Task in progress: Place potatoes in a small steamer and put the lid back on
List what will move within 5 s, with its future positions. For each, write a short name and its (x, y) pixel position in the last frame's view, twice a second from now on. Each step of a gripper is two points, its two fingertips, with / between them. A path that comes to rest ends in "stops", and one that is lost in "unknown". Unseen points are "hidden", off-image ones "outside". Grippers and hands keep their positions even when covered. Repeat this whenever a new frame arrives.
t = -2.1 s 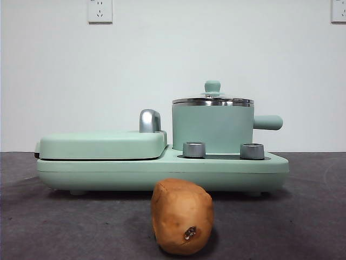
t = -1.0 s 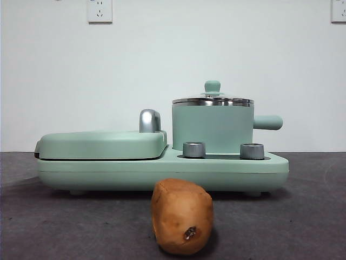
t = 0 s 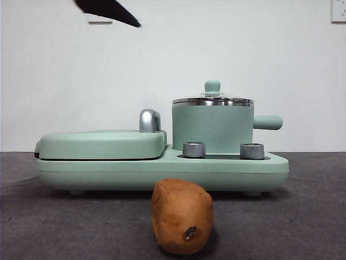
glass lid with green knob: (213, 94) (213, 94) (213, 94) (213, 94) (213, 94) (209, 76) (180, 27) (146, 1) hidden (114, 3) (108, 5)
orange-brown potato: (182, 216) (182, 216) (182, 216) (182, 216) (182, 216) (182, 216) (182, 216) (182, 216) (182, 216) (181, 217) (178, 202)
left gripper: (141, 26)/(174, 0) (183, 58)/(221, 39) (197, 91)/(235, 82) (201, 90)/(233, 86) (204, 93)/(227, 92) (201, 71)/(217, 70) (191, 34)/(209, 31) outside outside outside outside
right gripper: outside outside outside outside outside outside outside (243, 36)/(287, 65) (157, 130)/(228, 148) (138, 204)/(213, 204) (151, 202)/(201, 190)

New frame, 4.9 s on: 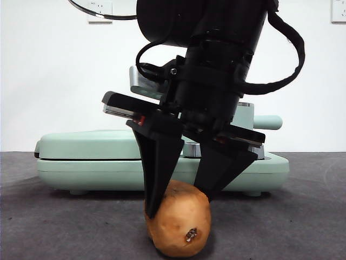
glass lid with green knob: (109, 5) (101, 7) (92, 8) (89, 9) (89, 9) (92, 9) (105, 12) (139, 26) (190, 59) (213, 91) (213, 92)
orange-brown potato: (178, 218) (179, 140) (200, 69) (216, 96) hidden hidden hidden hidden hidden hidden hidden
left gripper: outside outside outside outside outside outside outside outside (181, 49)/(199, 47) (205, 88)/(222, 86) (205, 91)/(221, 89)
right gripper: (150, 218)/(202, 205) (155, 140)/(199, 132) (185, 67)/(216, 66) (201, 93)/(227, 93) (201, 107)/(231, 107) (205, 81)/(238, 86) (212, 34)/(247, 47) outside outside outside outside

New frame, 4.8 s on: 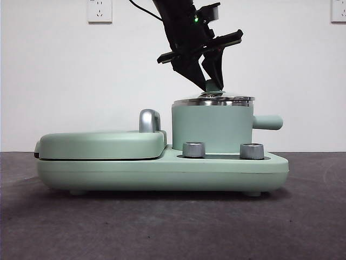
left gripper: (206, 91)/(222, 89) (203, 90)/(219, 88) (202, 89)/(218, 88) (205, 91)/(221, 89) (205, 92)/(222, 90) (205, 92)/(221, 91) (204, 92)/(220, 91) (198, 86)/(221, 83) (188, 76)/(221, 73) outside outside

